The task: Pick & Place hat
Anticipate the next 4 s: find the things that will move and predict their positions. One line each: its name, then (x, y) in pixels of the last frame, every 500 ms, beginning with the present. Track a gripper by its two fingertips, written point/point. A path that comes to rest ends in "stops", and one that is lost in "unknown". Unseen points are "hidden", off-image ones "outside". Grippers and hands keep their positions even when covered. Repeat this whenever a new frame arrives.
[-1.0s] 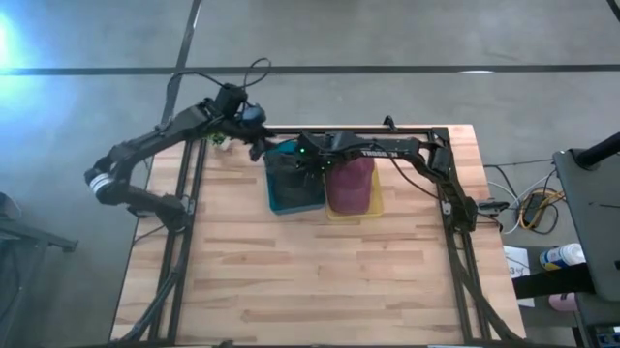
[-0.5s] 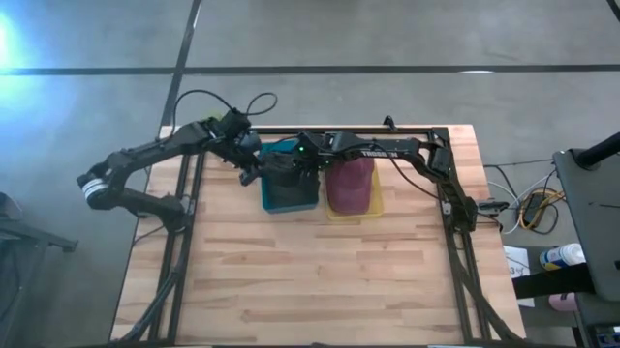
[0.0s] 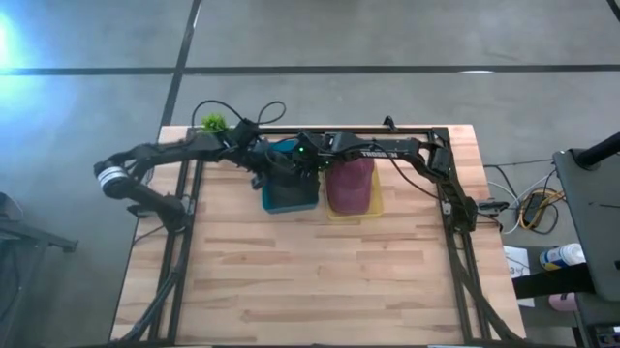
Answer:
robot's left gripper: (273, 166)/(275, 176) (265, 154)/(268, 166) (259, 148)/(264, 153) (257, 173)/(257, 180) (260, 197)/(258, 205) (261, 213)/(253, 224) (248, 202)/(242, 212) (247, 203)/(241, 213) (251, 200)/(247, 210)
robot's right gripper: (303, 176)/(306, 164) (306, 177)/(309, 165) (308, 178)/(310, 164) (339, 227)/(337, 212) (365, 247)/(360, 233) (374, 232)/(369, 218) (376, 217)/(375, 205) (377, 221)/(376, 210) (377, 225)/(377, 213)

